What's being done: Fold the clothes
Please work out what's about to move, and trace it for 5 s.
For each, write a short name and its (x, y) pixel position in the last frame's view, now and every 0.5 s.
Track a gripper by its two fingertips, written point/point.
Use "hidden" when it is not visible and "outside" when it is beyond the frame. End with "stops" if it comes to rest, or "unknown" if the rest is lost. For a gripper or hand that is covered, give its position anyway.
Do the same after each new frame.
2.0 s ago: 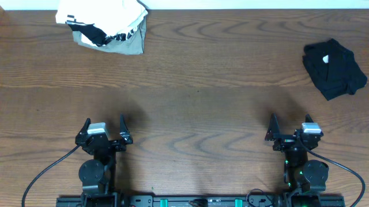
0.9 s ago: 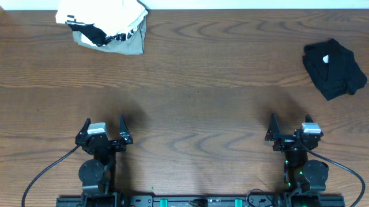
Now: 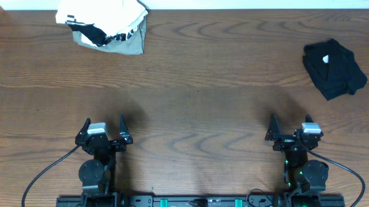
robot's right gripper: (273, 114)/(305, 115) (273, 114)/(304, 115) (255, 120)/(272, 117) (258, 121)/(279, 112) (302, 76)/(335, 89) (321, 57)/(355, 67) (327, 75)/(358, 78) (321, 72)/(351, 70) (316, 77)/(345, 74) (322, 75)/(344, 73) (322, 76)/(345, 74)

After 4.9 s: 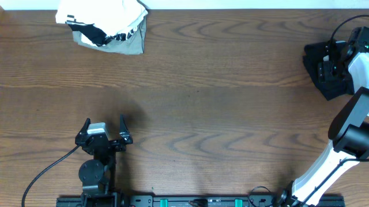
black T-shirt: (333, 69) (333, 69) (333, 69) (327, 70) (294, 70) (270, 73) (279, 79) (289, 85) (258, 90) (198, 97) (177, 110)
robot's right gripper: (322, 76)/(345, 74) (323, 76)/(344, 74) (332, 76)/(334, 76) (338, 60)/(338, 60) (298, 52)/(298, 52) (231, 57)/(231, 57) (279, 33)/(281, 33) (352, 47)/(352, 47) (273, 47)/(273, 47) (188, 67)/(188, 67) (197, 69)/(223, 62)

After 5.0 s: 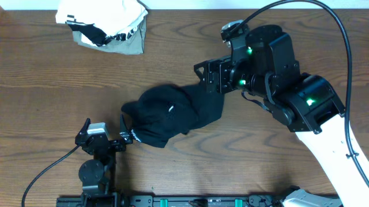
black T-shirt: (176, 111) (176, 111) (176, 111) (176, 111) (176, 111) (176, 111) (176, 111) (176, 111) (176, 111) (179, 108) (182, 105)
robot's left gripper: (90, 119)/(121, 115) (90, 119)/(121, 115) (90, 119)/(121, 115) (114, 117)/(138, 117) (134, 129)/(152, 126) (118, 132)/(142, 125) (118, 133)/(142, 127) (124, 134)/(145, 130) (132, 134)/(143, 132) (143, 129)/(144, 129) (151, 106)/(151, 106)
robot's right gripper: (198, 68)/(224, 62) (243, 73)/(278, 76) (225, 101)/(254, 104) (220, 117)/(247, 122) (220, 124)/(245, 131) (218, 124)/(243, 131) stops

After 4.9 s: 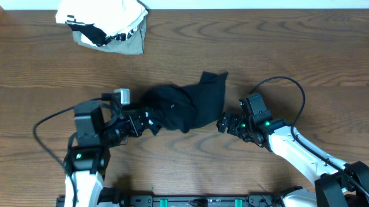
black T-shirt: (182, 105) (181, 103) (178, 103) (174, 103) (175, 105) (174, 105) (180, 105) (204, 114) (213, 123) stops
robot's left gripper: (152, 111)/(152, 111) (142, 99)/(143, 99) (136, 92)/(137, 92) (138, 86)/(139, 87) (141, 86)/(141, 86) (143, 90)/(143, 90) (143, 95)/(144, 95) (144, 99)/(145, 99) (142, 104)/(143, 104) (138, 99)/(147, 98) (140, 116)/(149, 112)
robot's right gripper: (218, 124)/(241, 132) (212, 127)/(232, 138) (198, 117)/(214, 133) (204, 109)/(216, 130) (194, 106)/(203, 129) (203, 111)/(206, 119) (221, 97)/(221, 97) (267, 84)/(269, 86) (285, 85)/(288, 88) (260, 111)/(272, 118) (257, 126)/(278, 137)

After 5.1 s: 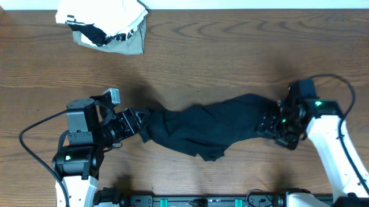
black T-shirt: (212, 125) (212, 125) (212, 125) (210, 124) (204, 122) (200, 121) (202, 120) (202, 120) (201, 120) (201, 120) (206, 114)
robot's right gripper: (254, 131)/(273, 142) (243, 130)/(257, 142) (248, 127)/(255, 133) (254, 128)/(254, 128) (253, 87)/(254, 87) (241, 74)/(251, 82) (250, 75)/(269, 83) (249, 101)/(264, 107) (241, 92)/(254, 97) (241, 91)/(248, 93) (246, 77)/(247, 77)

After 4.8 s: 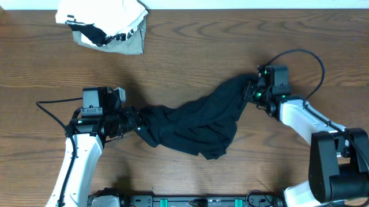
black T-shirt: (201, 120) (214, 106) (221, 100) (221, 100) (221, 100) (219, 101) (218, 102) (209, 104) (197, 106) stops
robot's left gripper: (134, 120)/(144, 116) (134, 120)/(144, 116) (146, 119)/(153, 117) (173, 125)/(191, 120) (177, 121)/(193, 111) (175, 112)/(183, 106) (180, 108)/(180, 108) (157, 102)/(157, 101) (143, 105)/(144, 104) (142, 109)/(144, 108) (142, 109)/(144, 108)
robot's right gripper: (244, 89)/(245, 89) (266, 53)/(269, 55) (294, 67)/(301, 72) (286, 70)/(302, 80) (284, 73)/(300, 83) (284, 75)/(300, 85) (284, 76)/(300, 86) (281, 79)/(297, 90) (250, 73)/(266, 82) (243, 82)/(261, 90) (252, 86)/(267, 94)

